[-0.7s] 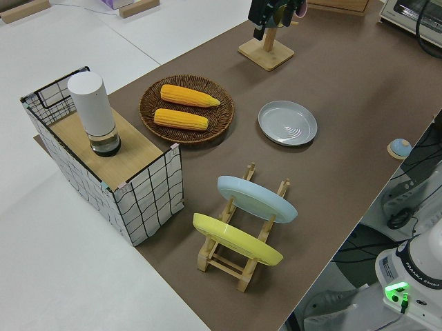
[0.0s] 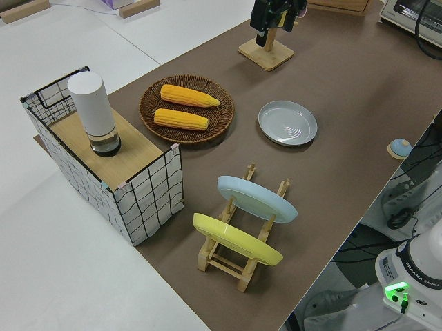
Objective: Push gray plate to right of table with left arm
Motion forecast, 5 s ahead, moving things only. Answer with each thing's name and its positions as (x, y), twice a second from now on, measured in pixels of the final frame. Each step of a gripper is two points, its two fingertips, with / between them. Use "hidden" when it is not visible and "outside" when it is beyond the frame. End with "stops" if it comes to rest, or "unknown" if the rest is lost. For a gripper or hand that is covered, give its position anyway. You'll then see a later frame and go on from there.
gray plate: (287, 123) (287, 123) (287, 123) (287, 123) (287, 123) (287, 123) (287, 123) (287, 123) (292, 121) (300, 115) (308, 110)
black robot gripper: (260, 46)/(287, 31) (262, 64)/(287, 49) (263, 82)/(287, 66) (264, 101)/(287, 84) (267, 122)/(287, 105) (268, 137)/(287, 119) (268, 143)/(285, 128) (269, 146)/(282, 133) (275, 143)/(285, 133) (285, 135)/(293, 128) (296, 127)/(300, 123)

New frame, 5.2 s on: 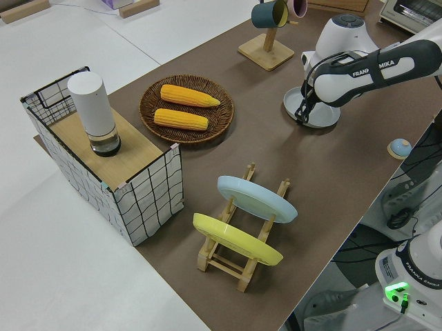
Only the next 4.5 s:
gray plate: (311, 108) (327, 95) (343, 83) (358, 71) (363, 67) stops
black robot gripper: (300, 124)/(303, 121) (318, 112)/(322, 109) (336, 99)/(340, 96) (354, 87)/(357, 84) (360, 83)/(364, 80) (357, 82)/(368, 73) (350, 79)/(368, 65) (335, 66)/(355, 52) (320, 53)/(341, 39) (309, 45)/(332, 31)

